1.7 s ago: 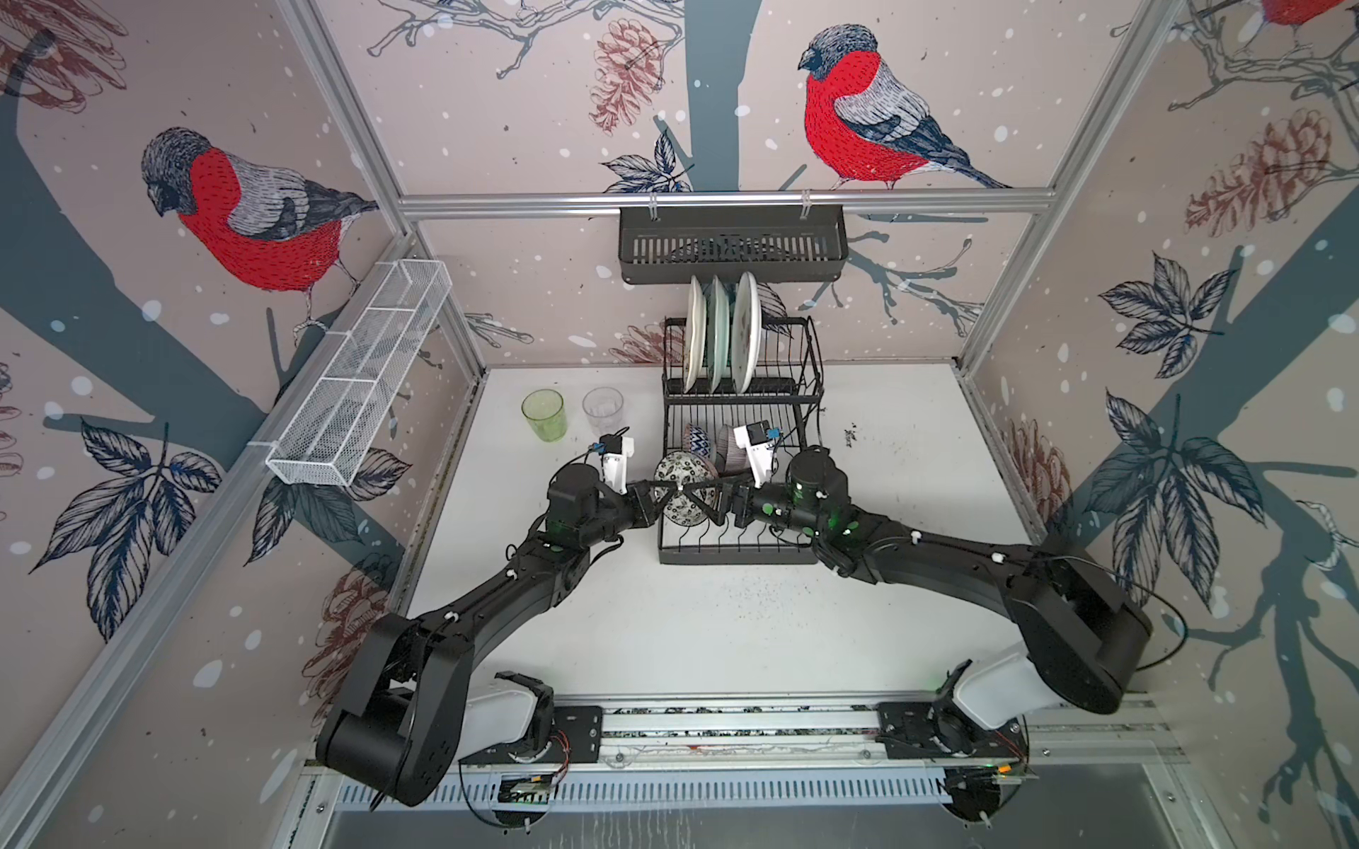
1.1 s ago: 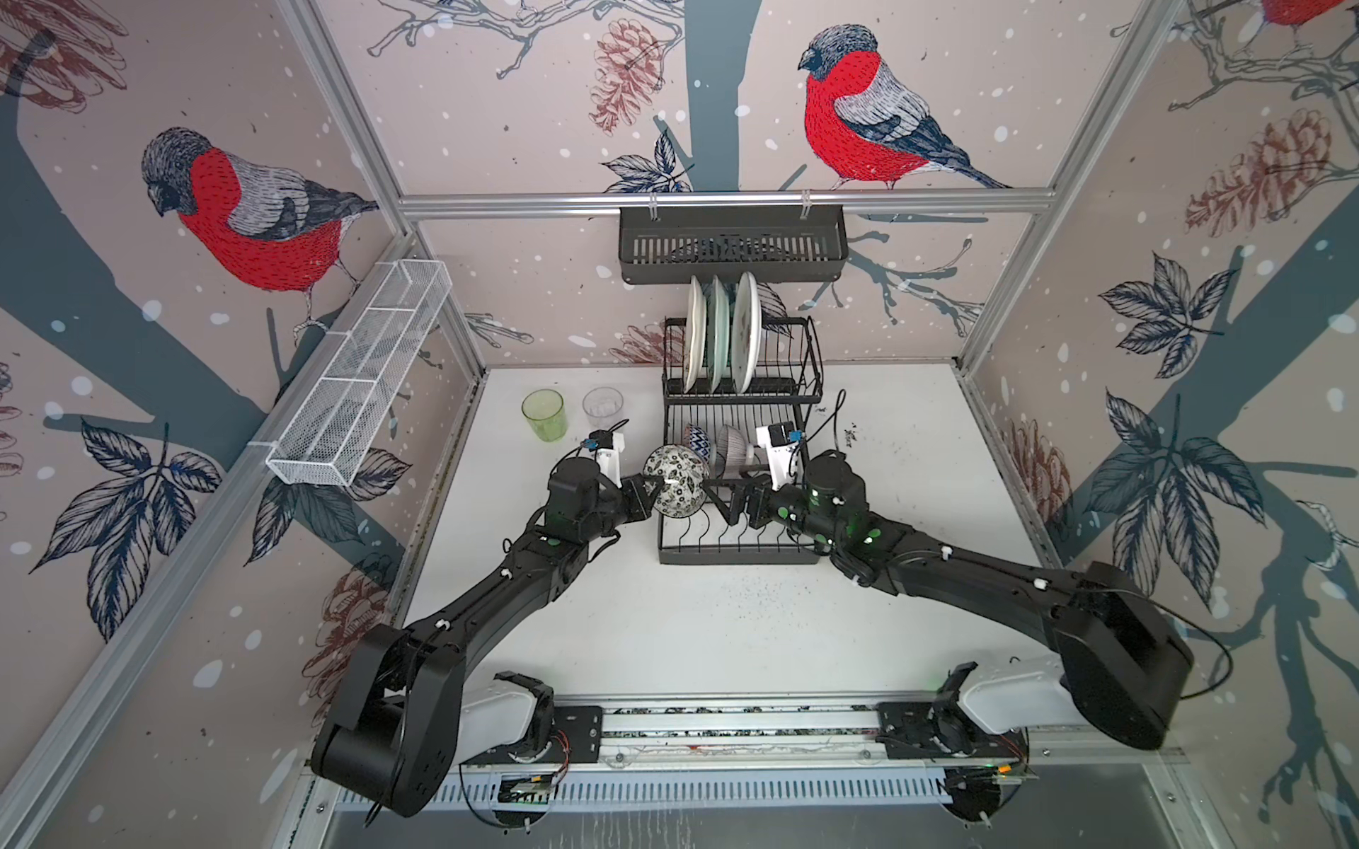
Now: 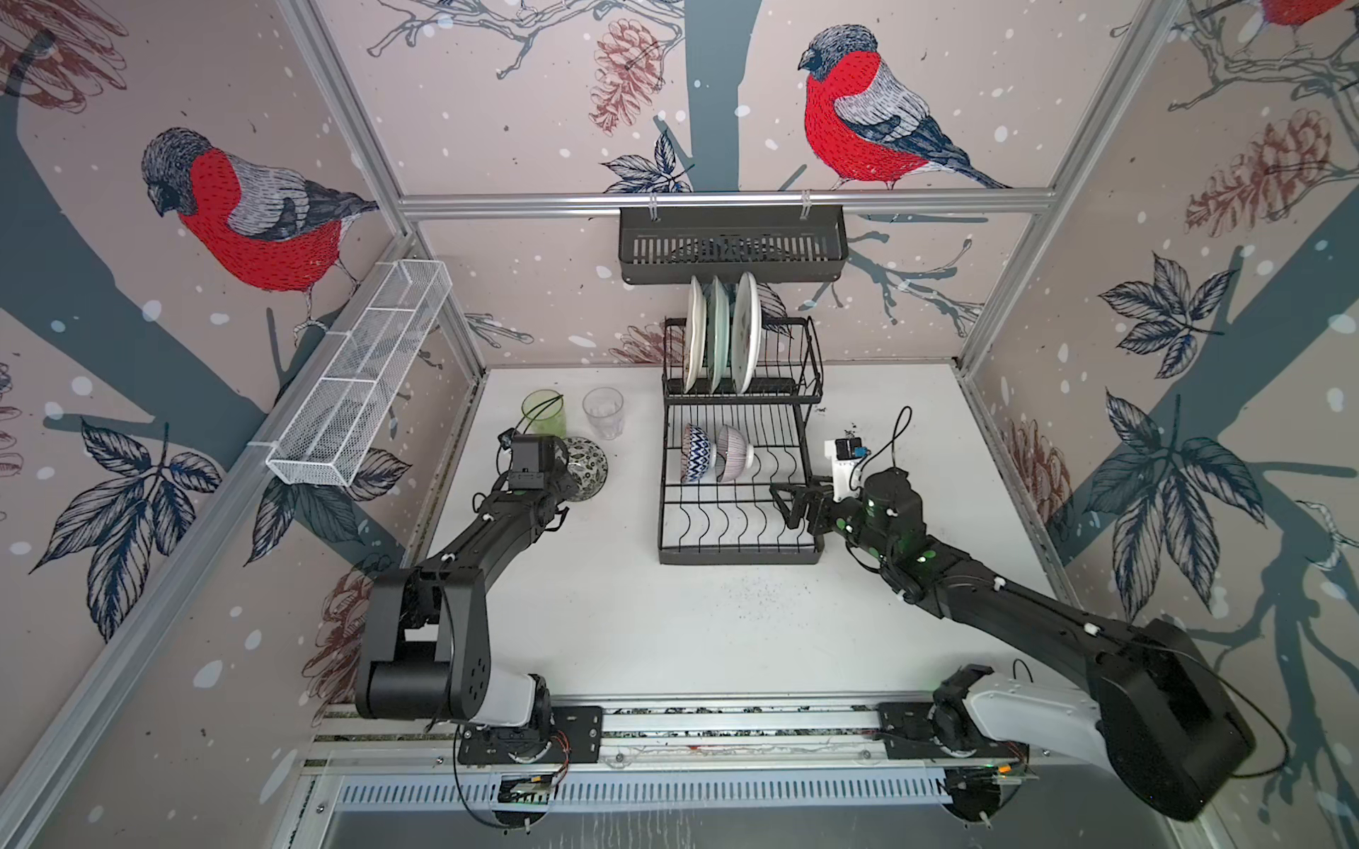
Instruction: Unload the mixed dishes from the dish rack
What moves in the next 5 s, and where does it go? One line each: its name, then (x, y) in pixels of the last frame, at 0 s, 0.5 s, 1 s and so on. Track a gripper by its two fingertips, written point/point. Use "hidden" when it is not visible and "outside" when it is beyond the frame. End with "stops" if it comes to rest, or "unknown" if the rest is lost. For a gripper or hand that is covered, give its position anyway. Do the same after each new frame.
robot's left gripper: (549, 483)/(552, 481) (553, 485)/(557, 483) (543, 490)/(560, 481) (527, 490)/(571, 466) (561, 481)/(605, 460) (594, 485)/(635, 468) (611, 480)/(651, 468) stops
robot's right gripper: (772, 485)/(809, 478) (773, 489)/(810, 483) (773, 491)/(810, 484) (772, 491)/(809, 484) (761, 492)/(795, 486) (738, 479)/(772, 475) (727, 469)/(760, 468) (722, 464)/(753, 464) stops

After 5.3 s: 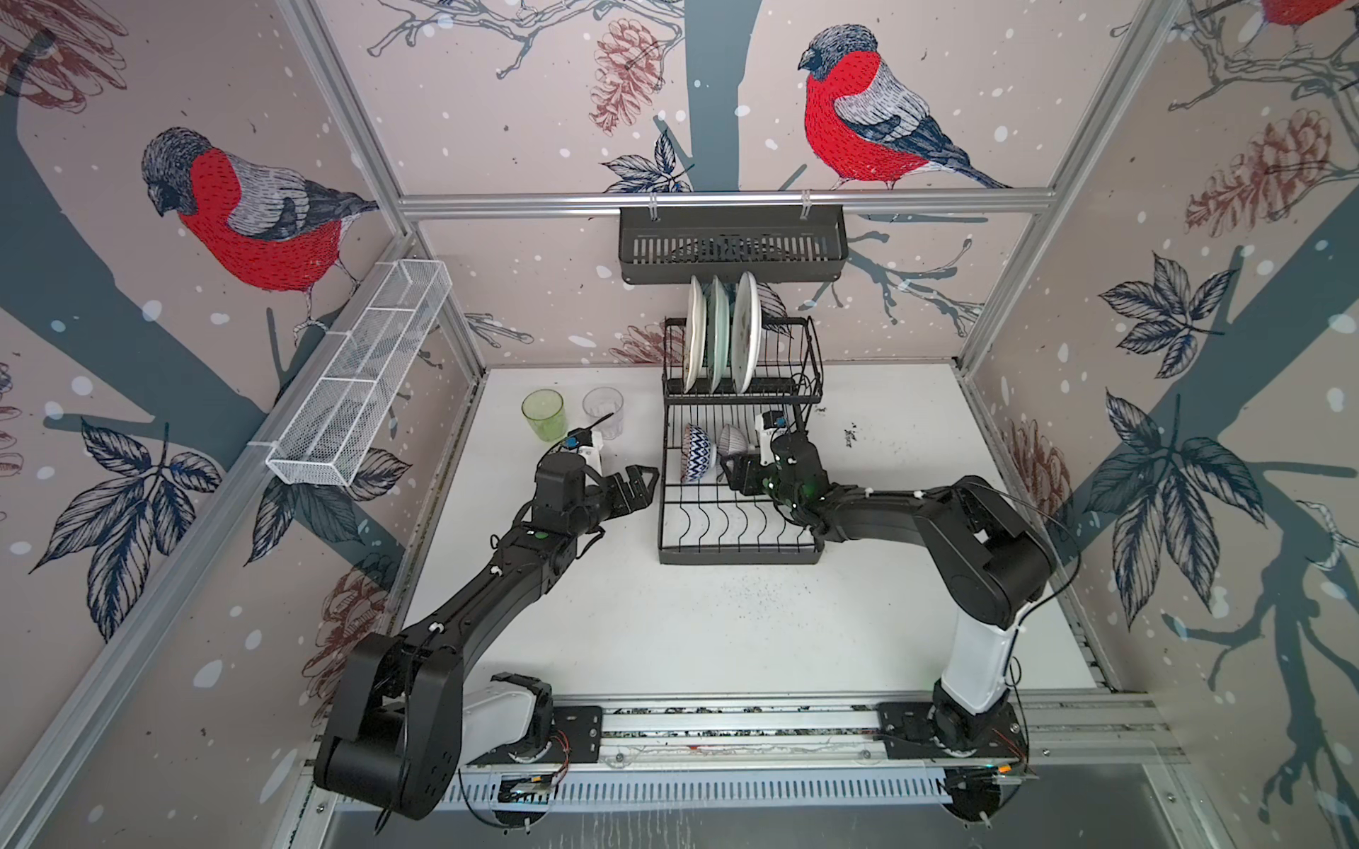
pale pink bowl: (735, 452) (739, 451) (742, 450) (745, 458) (742, 463) (738, 464) (728, 467) (731, 472) (732, 476) (729, 478) (700, 470)
robot's left gripper: (618, 484)/(657, 473) (622, 484)/(660, 472) (623, 484)/(661, 473) (632, 484)/(670, 474) (662, 481)/(698, 475) (696, 479)/(722, 476) (707, 479)/(722, 477) (716, 475)/(718, 474) (717, 476)/(720, 476) (716, 480)/(718, 479) (691, 470)/(694, 470)
robot's right gripper: (723, 457)/(749, 456) (725, 457)/(751, 456) (734, 455)/(759, 456) (740, 463)/(763, 463) (751, 476)/(771, 476) (746, 477)/(764, 475) (740, 480)/(756, 477) (733, 484)/(749, 482) (729, 485)/(751, 481) (728, 483)/(753, 479) (750, 470)/(783, 467)

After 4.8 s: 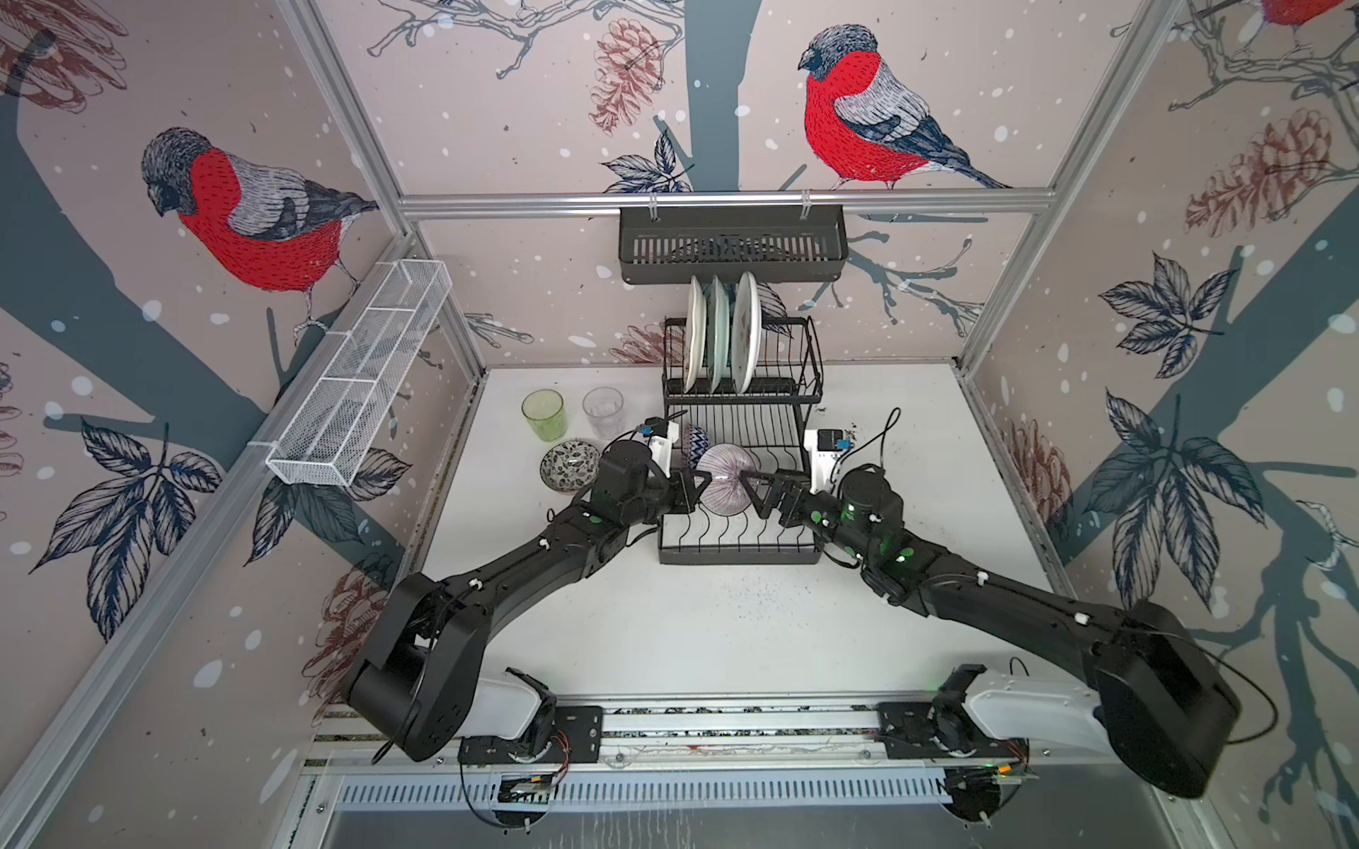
pale pink bowl: (726, 480) (648, 452) (593, 450) (576, 456) stops
robot's left gripper: (707, 476)/(710, 476) (626, 456)/(630, 455) (563, 459)/(567, 457) (548, 464)/(551, 462) (539, 471)/(543, 469) (540, 472)/(544, 470) (545, 459)/(548, 457) (547, 464)/(551, 462) (534, 473)/(565, 457) (533, 471)/(577, 449) (551, 466)/(590, 443)
robot's right gripper: (742, 474)/(773, 472) (764, 472)/(800, 470) (781, 478)/(818, 475) (787, 479)/(826, 478) (787, 482)/(827, 482) (784, 485)/(822, 484) (778, 484)/(816, 482) (774, 482)/(812, 480) (772, 481)/(809, 479) (766, 478)/(802, 475) (743, 475)/(781, 473)

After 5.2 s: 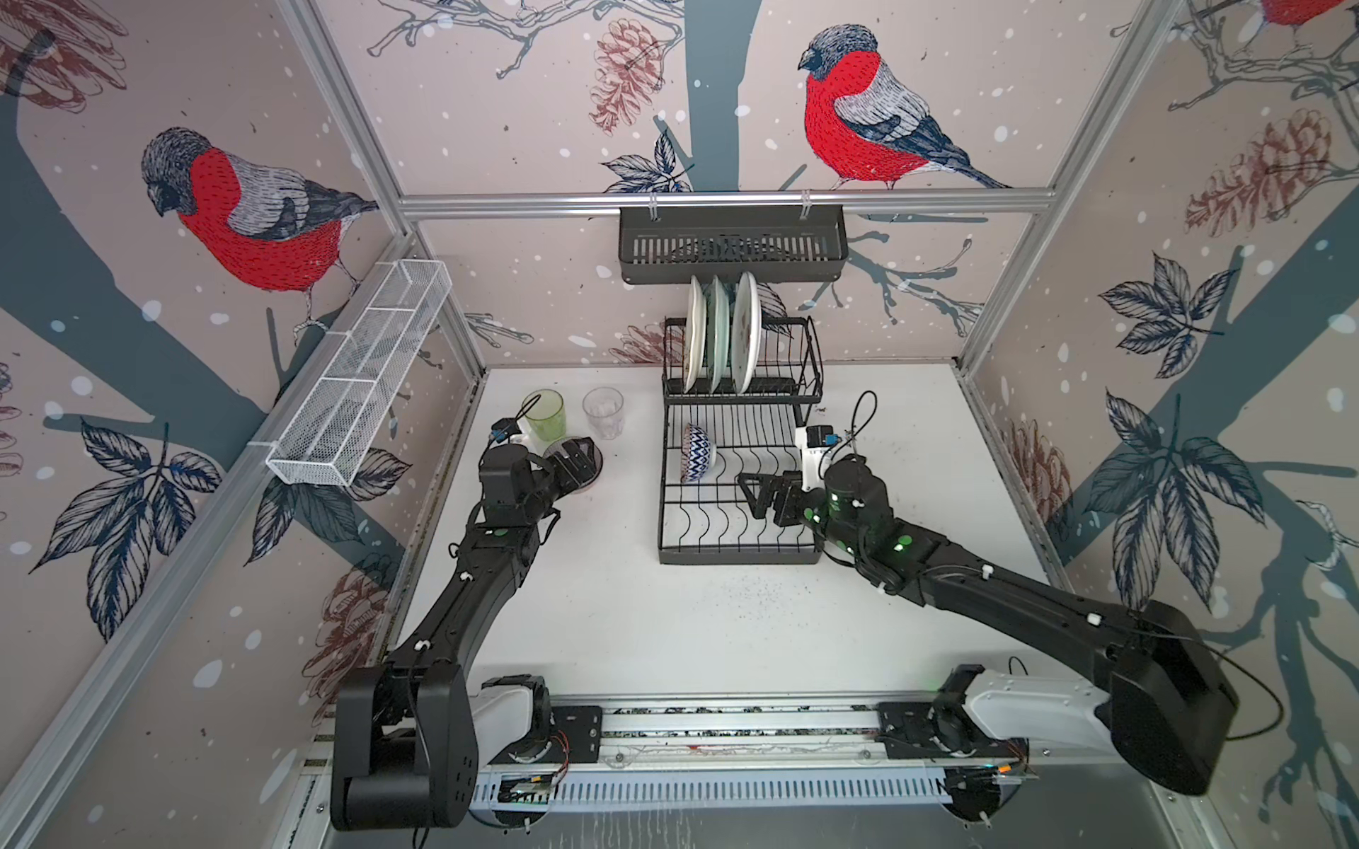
robot's left gripper: (553, 464)/(591, 442) (578, 459)/(618, 443) (576, 462)/(616, 450) (578, 461)/(619, 449) (589, 461)/(629, 450) (591, 462)/(631, 451) stops
robot's right gripper: (739, 476)/(778, 474) (721, 467)/(761, 466) (714, 469)/(756, 468) (706, 467)/(746, 466) (698, 458)/(735, 457) (689, 454)/(725, 454) (684, 456)/(715, 456) (683, 455)/(712, 454) (680, 456)/(708, 453) (677, 459)/(708, 453) (687, 463)/(719, 458)

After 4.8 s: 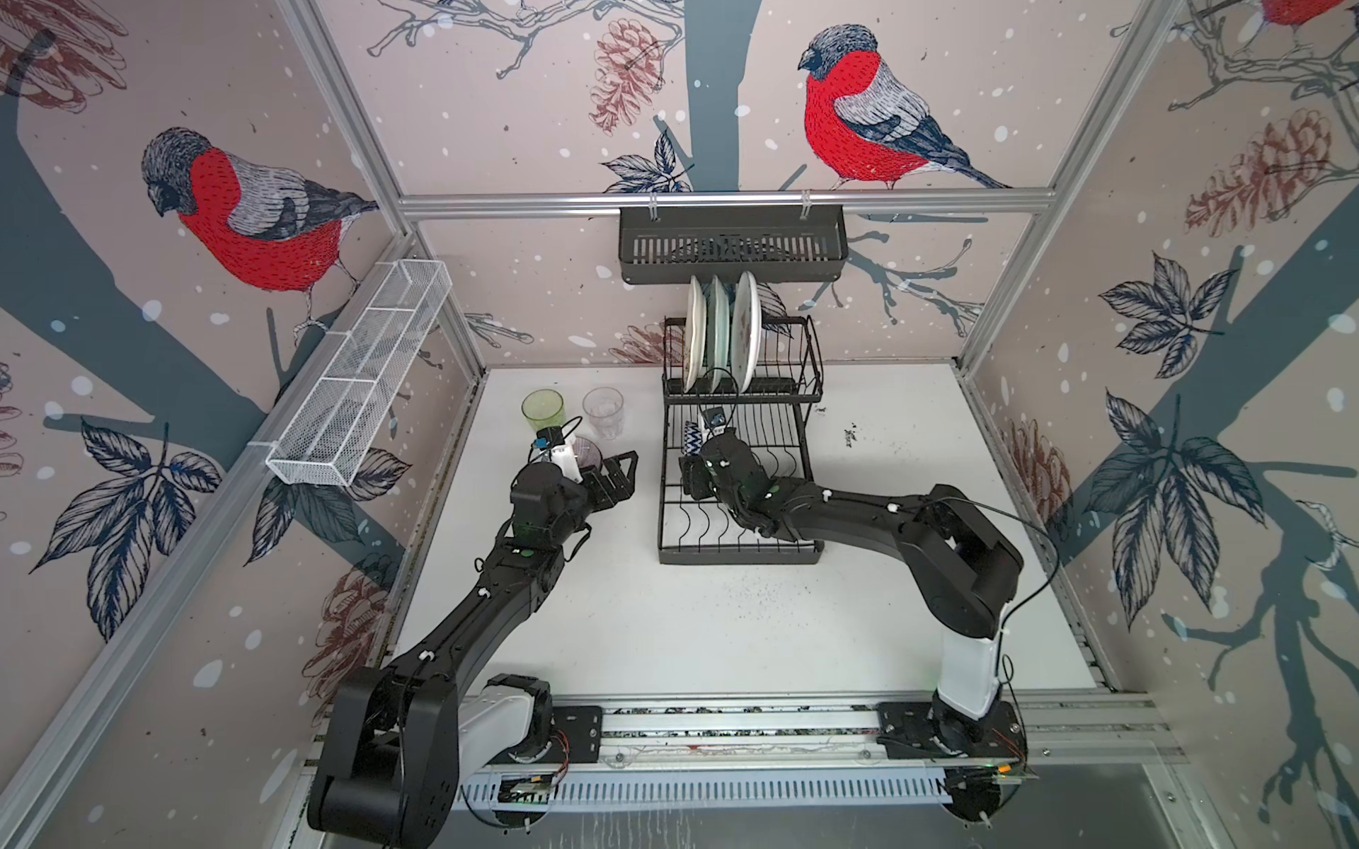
blue-and-white bowl with orange interior: (699, 448) (716, 457) (720, 464) (706, 465) (697, 465) (692, 464) (693, 464) (692, 466) (686, 468) (677, 467) (644, 460)
robot's left gripper: (597, 468)/(635, 456) (600, 467)/(637, 455) (629, 467)/(655, 459) (665, 465)/(684, 464) (675, 466)/(690, 464) (682, 464)/(689, 463) (684, 462)/(688, 462) (676, 462)/(679, 461) (669, 465)/(673, 464) (658, 464)/(662, 463) (615, 458)/(619, 457)
robot's right gripper: (681, 456)/(712, 450) (701, 472)/(731, 470) (716, 470)/(738, 468) (710, 472)/(729, 467) (701, 476)/(719, 469) (696, 475)/(714, 468) (695, 473)/(715, 467) (688, 476)/(716, 468) (692, 465)/(726, 457) (713, 462)/(754, 456) (733, 458)/(778, 452)

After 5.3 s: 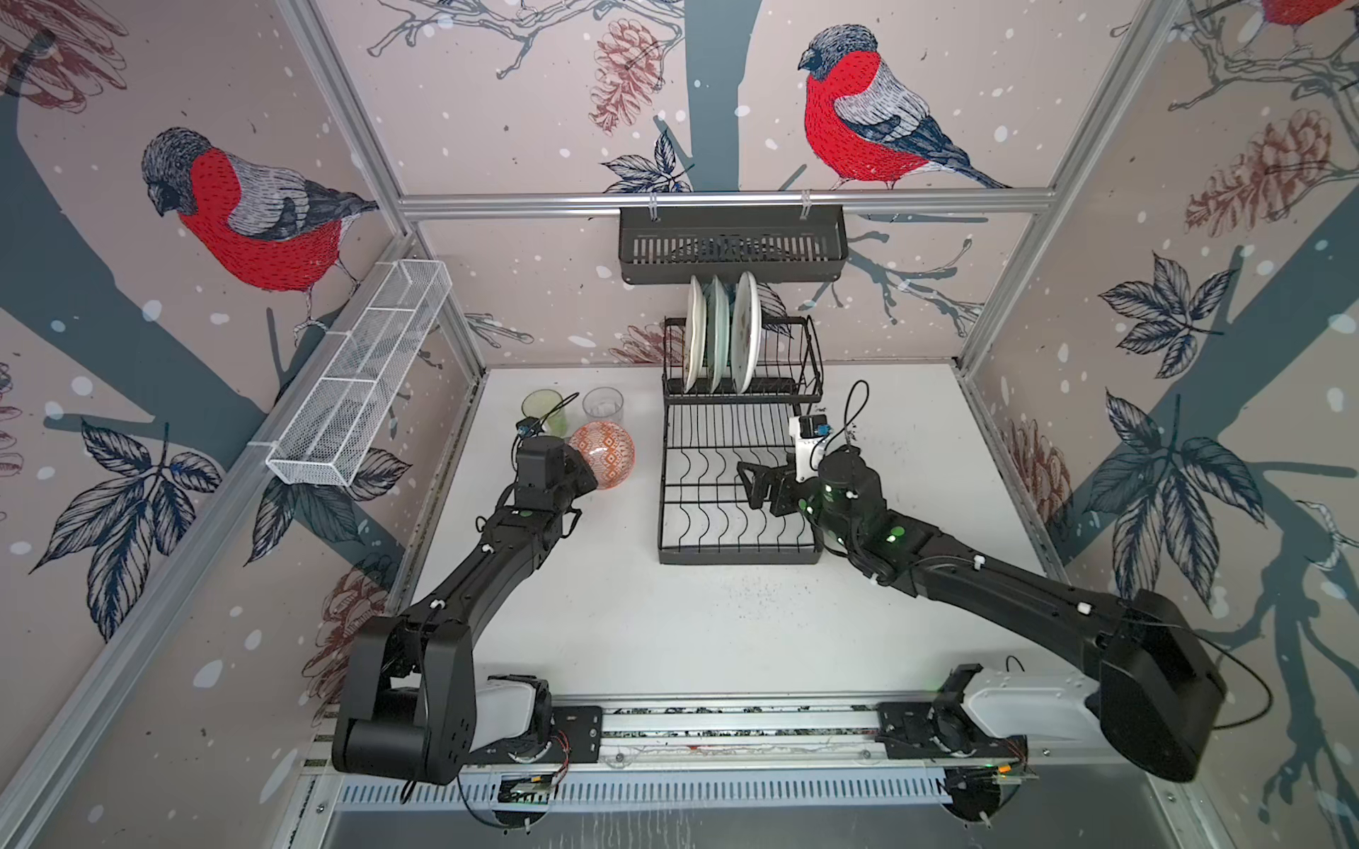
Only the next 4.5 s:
blue-and-white bowl with orange interior: (599, 454) (577, 450) (569, 450) (571, 454) (571, 458) (571, 458) (571, 458) hidden hidden hidden
robot's left gripper: (575, 462)/(579, 461) (545, 468)/(550, 465) (542, 458)/(546, 456) (546, 463)/(550, 461) (529, 462)/(567, 442) (530, 458)/(576, 434) (557, 451)/(604, 430) (588, 425)/(636, 409) (627, 380)/(673, 374) (673, 351)/(709, 351)
robot's right gripper: (739, 463)/(782, 456) (751, 467)/(793, 459) (767, 471)/(809, 465) (774, 469)/(816, 465) (776, 469)/(817, 466) (779, 465)/(821, 464) (790, 461)/(832, 461) (795, 461)/(837, 463) (796, 459)/(837, 462) (808, 455)/(849, 459)

